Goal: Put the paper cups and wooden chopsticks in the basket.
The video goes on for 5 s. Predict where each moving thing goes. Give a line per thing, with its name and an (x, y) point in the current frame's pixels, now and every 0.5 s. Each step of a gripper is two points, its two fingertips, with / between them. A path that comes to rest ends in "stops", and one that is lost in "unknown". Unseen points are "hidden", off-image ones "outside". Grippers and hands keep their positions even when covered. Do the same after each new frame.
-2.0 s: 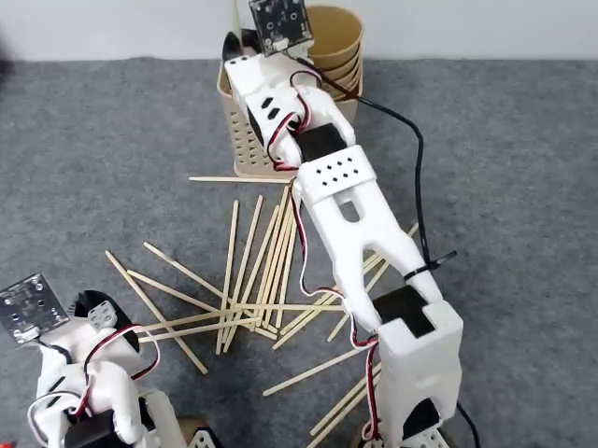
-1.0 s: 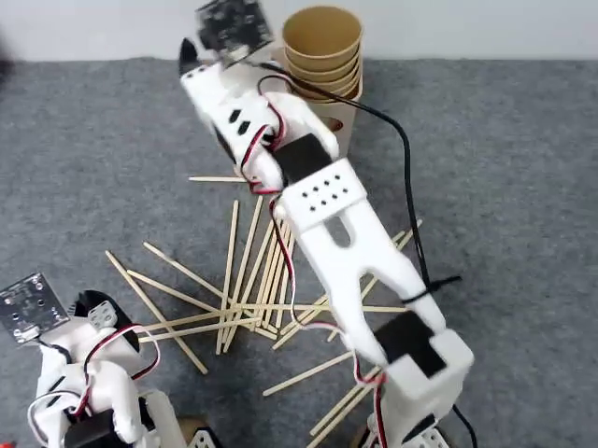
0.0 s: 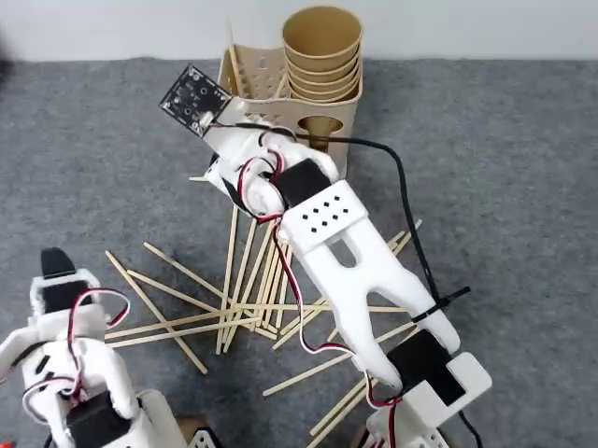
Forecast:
left gripper: (47, 259)/(49, 248) (45, 261)/(45, 249) (32, 273)/(21, 234) (36, 303)/(30, 268) (47, 324)/(44, 284) (82, 327)/(85, 274) (97, 333)/(106, 276) (91, 347)/(101, 294) (90, 350)/(99, 306) (92, 349)/(98, 315) (93, 349)/(97, 325)
right gripper: (212, 162)/(239, 147) (214, 170)/(241, 155) (219, 194)/(245, 179) (220, 200)/(245, 185) (221, 203)/(246, 189) (221, 203)/(246, 189) (224, 211)/(249, 196) stops

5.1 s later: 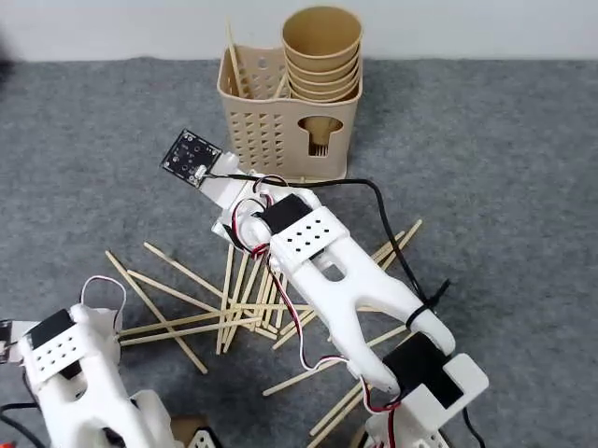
wooden chopstick: (164, 325) (164, 325) (162, 320) (147, 295) (133, 269) (124, 232) (138, 143) (151, 55) (200, 32) hidden hidden
wooden chopstick: (179, 333) (179, 333) (177, 328) (164, 303) (152, 278) (144, 240) (154, 153) (163, 65) (208, 42) hidden hidden
left gripper: (93, 349)/(97, 327) (93, 349)/(96, 332) (92, 342)/(93, 330) (83, 307)/(84, 296) (74, 272)/(76, 262) (68, 224)/(71, 216) (74, 122)/(80, 118) (79, 20)/(90, 20) (156, 0)/(166, 0) (211, 6)/(229, 2) (187, 63)/(216, 54)
right gripper: (225, 213)/(250, 198) (225, 213)/(250, 198) (225, 213)/(250, 198) (224, 211)/(249, 196) (223, 210)/(248, 195) (231, 208)/(256, 193) (276, 203)/(299, 189) (320, 199)/(343, 186) (343, 219)/(365, 207) (356, 226)/(377, 215) (340, 217)/(362, 206)

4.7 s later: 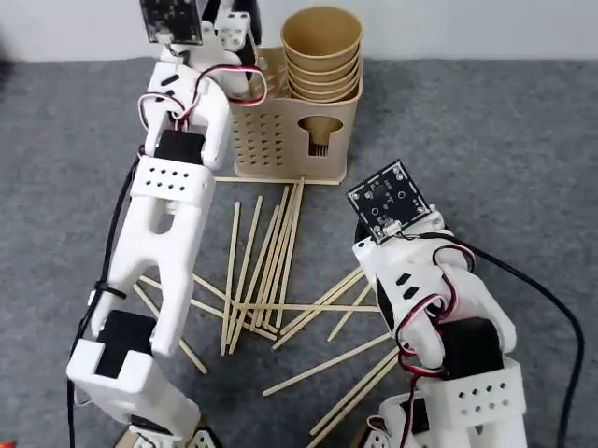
wooden chopstick: (230, 278) (230, 278) (230, 278) (230, 278) (229, 278) (228, 278) (227, 278) (220, 279) (206, 281) stops
wooden chopstick: (244, 270) (244, 270) (244, 270) (244, 270) (242, 273) (240, 277) (239, 278) (231, 279) (220, 280) (215, 283) (214, 282)
wooden chopstick: (254, 280) (254, 280) (254, 280) (254, 280) (254, 280) (255, 281) (256, 284) (254, 286) (250, 291) (242, 303) (248, 304)
wooden chopstick: (269, 259) (269, 259) (269, 259) (269, 259) (269, 259) (268, 259) (266, 259) (260, 261) (248, 267) (229, 275) (239, 275)
wooden chopstick: (277, 256) (277, 256) (277, 256) (277, 256) (275, 256) (273, 257) (272, 257) (267, 258) (254, 263) (236, 272) (251, 273)
wooden chopstick: (282, 257) (282, 257) (282, 257) (282, 257) (282, 257) (282, 260) (280, 262) (272, 263) (259, 267) (244, 275) (258, 278)
wooden chopstick: (291, 253) (291, 253) (291, 253) (291, 253) (289, 255) (287, 259) (282, 261) (269, 264) (258, 270) (255, 273) (270, 277)
wooden chopstick: (319, 308) (319, 308) (319, 308) (319, 308) (319, 311) (320, 318) (322, 326) (324, 330) (325, 334) (328, 340) (328, 343)
left gripper: (222, 9)/(247, 4) (164, 99)/(196, 88) (114, 180)/(153, 165) (97, 231)/(136, 218) (83, 258)/(122, 245) stops
right gripper: (360, 224)/(381, 213) (326, 213)/(349, 201) (294, 207)/(318, 196) (272, 224)/(298, 216) (256, 248)/(287, 239) (252, 274)/(284, 263) (253, 281)/(281, 269) (245, 288)/(272, 276) (240, 294)/(263, 282) (227, 315)/(255, 298) (234, 315)/(260, 297)

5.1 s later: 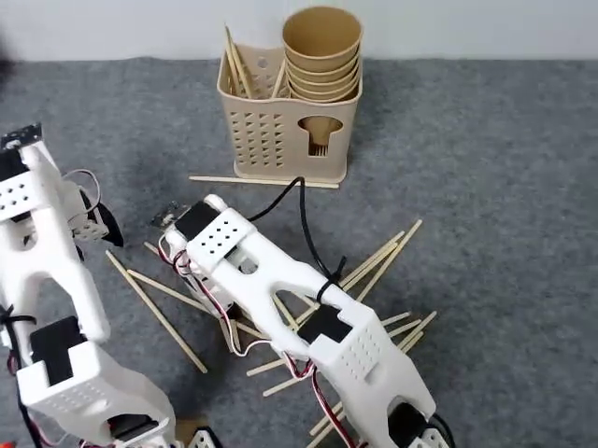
wooden chopstick: (241, 275) (243, 275) (243, 275) (243, 273) (241, 273) (213, 257) (182, 220) (171, 116) hidden hidden (243, 75)
wooden chopstick: (328, 343) (328, 343) (328, 343) (329, 346) (332, 354) stops
left gripper: (82, 260)/(121, 245) (82, 260)/(121, 245) (82, 260)/(121, 245) (82, 260)/(121, 245) (82, 260)/(121, 245) (82, 260)/(121, 245) (82, 260)/(121, 245) (82, 260)/(121, 245) (82, 260)/(121, 245) (87, 269)/(126, 257) (93, 278)/(131, 268)
right gripper: (235, 315)/(261, 297) (239, 315)/(263, 298) (237, 311)/(262, 295) (239, 301)/(263, 286) (244, 307)/(258, 296) (207, 259)/(218, 254) (178, 222)/(187, 216) (164, 121)/(176, 115) (189, 19)/(202, 18) (213, 1)/(225, 0) (233, 0)/(252, 0)

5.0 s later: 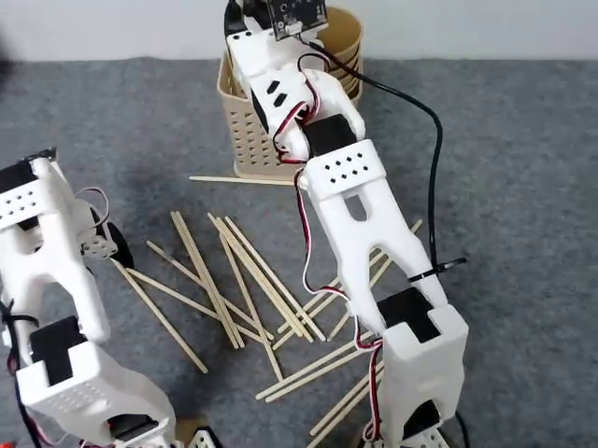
wooden chopstick: (243, 75) hidden hidden (240, 97) stops
left gripper: (93, 278)/(131, 268) (93, 278)/(131, 268) (86, 253)/(125, 239) (159, 286)/(184, 288) (170, 270)/(192, 270) (170, 261)/(194, 258) (189, 279)/(214, 274) (188, 284)/(212, 275) (182, 285)/(208, 274) (188, 289)/(216, 276) (190, 291)/(217, 279)
right gripper: (233, 0)/(252, 0) (229, 29)/(261, 22) (207, 149)/(241, 136) (231, 201)/(261, 186) (256, 238)/(281, 223) (273, 260)/(291, 247) (275, 262)/(288, 252) stops

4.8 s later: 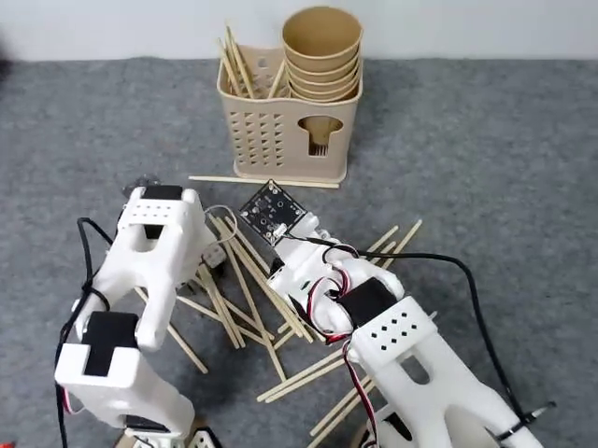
left gripper: (191, 291)/(221, 276) (190, 291)/(212, 283) (189, 290)/(207, 285) (187, 287)/(217, 275) (186, 287)/(218, 274) (188, 291)/(205, 286) (187, 287)/(207, 279) (185, 281)/(225, 262) (195, 293)/(226, 277) (196, 284)/(217, 276) (192, 280)/(208, 274)

